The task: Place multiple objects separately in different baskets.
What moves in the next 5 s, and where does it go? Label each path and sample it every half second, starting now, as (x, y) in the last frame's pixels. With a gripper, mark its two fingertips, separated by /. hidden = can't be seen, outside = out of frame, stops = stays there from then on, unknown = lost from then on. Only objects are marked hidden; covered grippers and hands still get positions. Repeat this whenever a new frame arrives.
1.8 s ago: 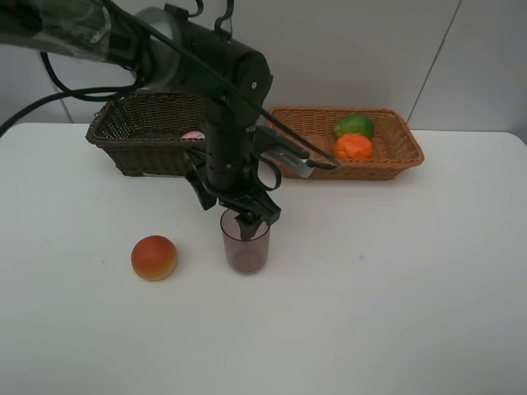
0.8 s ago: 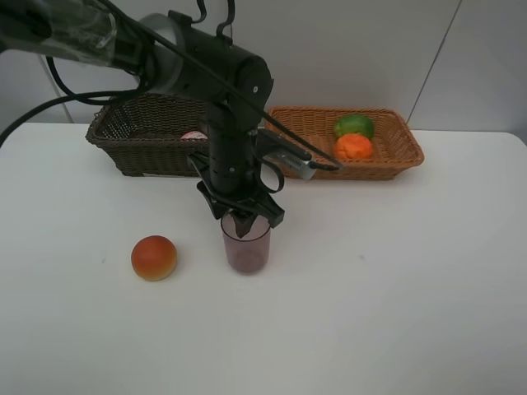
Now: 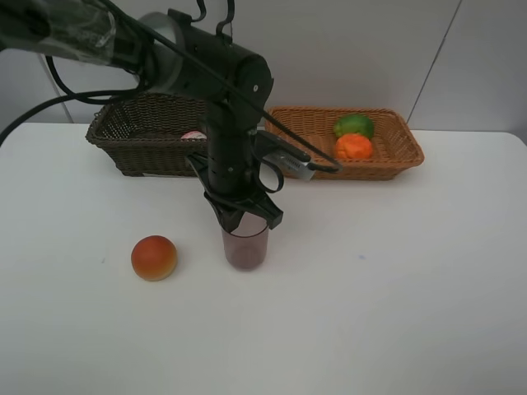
translucent purple cup: (245, 239) (247, 225) (249, 202) (207, 155) (169, 116) (142, 73) (142, 79) (148, 97) (147, 115) (145, 130) (144, 139)
black robot gripper: (225, 228)/(230, 232) (226, 215)/(231, 219) (227, 191)/(233, 195) (184, 146)/(190, 149) (145, 110)/(151, 113) (117, 72)/(122, 73) (119, 77)/(124, 79) (128, 94)/(133, 97) (124, 100)/(145, 105) (117, 101)/(154, 108) (111, 99)/(152, 105)

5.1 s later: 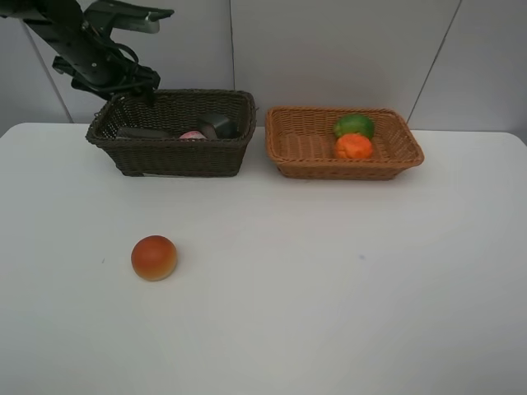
black robot gripper: (110, 99)/(151, 105) (108, 102)/(152, 112) (114, 95)/(161, 118) (125, 141)/(151, 165) (135, 206)/(144, 230) (142, 235)/(147, 262) (145, 245)/(150, 274) (146, 249)/(148, 279) (147, 250)/(148, 280) (148, 252)/(150, 282) (150, 253)/(152, 285)

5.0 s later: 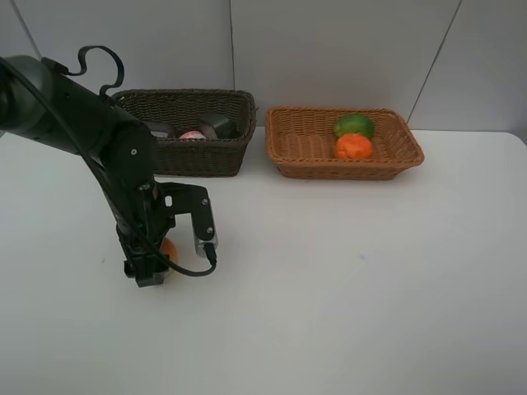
red-orange peach: (155, 257) (152, 256) (146, 259) (146, 259) (150, 253) (173, 215) (216, 154) (268, 118) (309, 108) (317, 108) (315, 119)
black robot gripper: (150, 253)/(152, 285) (148, 255)/(148, 285) (144, 259)/(140, 288) (144, 259)/(139, 288) (147, 254)/(144, 282) (169, 219)/(172, 242) (207, 162)/(218, 184) (261, 128)/(278, 141) (303, 118)/(326, 123) (310, 118)/(336, 121) (308, 114)/(336, 120)

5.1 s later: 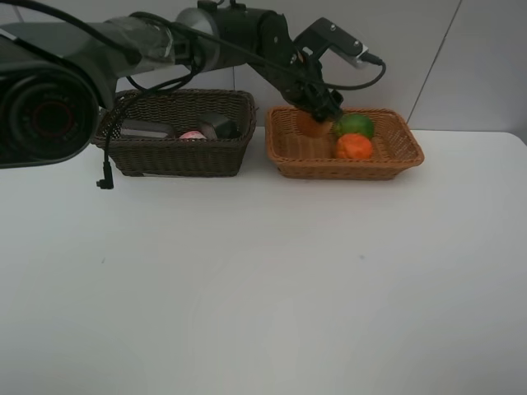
red-orange peach: (315, 121) (315, 138) (315, 142) stops
black robot gripper: (307, 113)/(336, 120) (313, 113)/(342, 122) (288, 97)/(323, 113) (254, 78)/(296, 100) (203, 67)/(253, 95) (89, 72)/(153, 97) outside outside outside outside outside

